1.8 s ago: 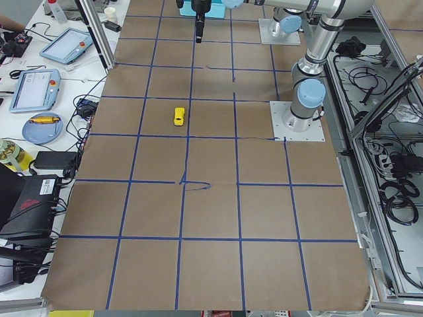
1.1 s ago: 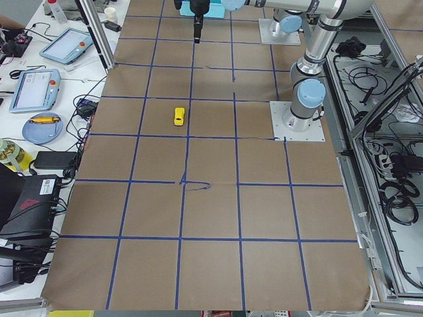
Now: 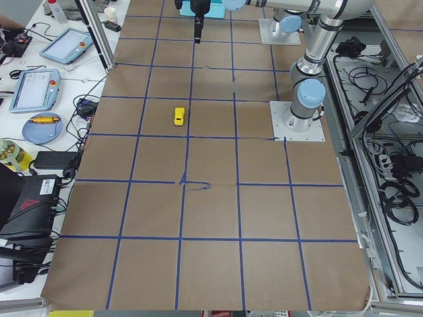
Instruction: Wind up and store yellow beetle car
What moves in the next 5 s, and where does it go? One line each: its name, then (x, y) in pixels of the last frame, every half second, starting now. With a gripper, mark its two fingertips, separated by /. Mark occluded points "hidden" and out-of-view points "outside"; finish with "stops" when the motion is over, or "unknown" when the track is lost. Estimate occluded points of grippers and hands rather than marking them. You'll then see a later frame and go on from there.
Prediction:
robot's left gripper: (198, 43)/(199, 30) (197, 44)/(199, 30) (197, 44)/(199, 30) (196, 43)/(198, 30) (193, 47)/(197, 33) (183, 65)/(196, 54) (170, 85)/(188, 81) (162, 102)/(180, 103) (168, 111)/(184, 113) (171, 113)/(186, 114) (173, 114)/(185, 115)

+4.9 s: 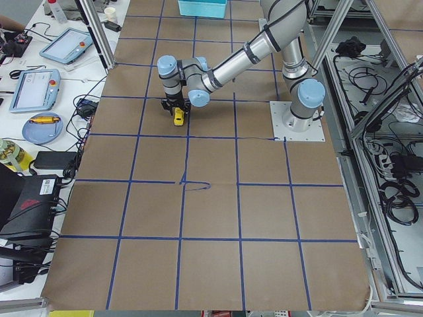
yellow beetle toy car: (179, 116) (179, 117) (179, 117) (178, 118) (178, 120) (178, 123) (178, 127) (178, 129) (178, 129) (178, 130) hidden
robot's left gripper: (173, 114)/(186, 115) (174, 114)/(185, 115) (176, 115)/(183, 115) (176, 115)/(183, 116) (175, 117)/(182, 117) (175, 122)/(182, 123) (175, 126)/(182, 126) (175, 129)/(182, 129) (175, 131)/(183, 131) (171, 129)/(185, 129) (169, 127)/(186, 128)

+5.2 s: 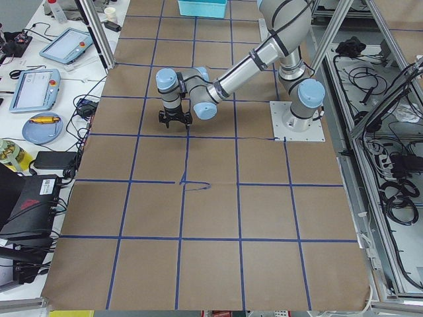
yellow beetle toy car: hidden (181, 64) hidden hidden hidden (181, 43) (181, 43) (181, 43) (181, 41) (180, 34) (179, 27)
robot's left gripper: (169, 127)/(187, 128) (170, 124)/(187, 123) (175, 99)/(193, 95) (189, 73)/(205, 65) (199, 53)/(209, 43) (200, 45)/(205, 33) (201, 45)/(203, 33) (206, 48)/(206, 35) stops
robot's right gripper: outside outside outside outside (198, 10)/(192, 0) (195, 23)/(184, 15) (193, 33)/(180, 28) (191, 38)/(177, 35) (191, 43)/(178, 41) (187, 44)/(180, 43) (183, 33)/(176, 32)

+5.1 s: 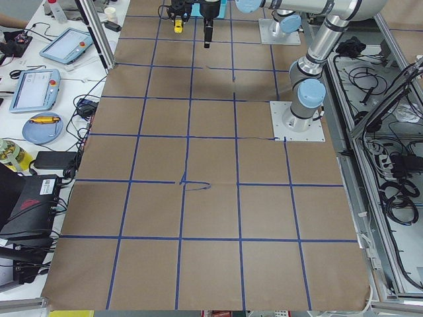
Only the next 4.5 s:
robot's right gripper: (183, 29)/(176, 28) outside outside outside outside (207, 0)/(200, 0) outside outside outside outside

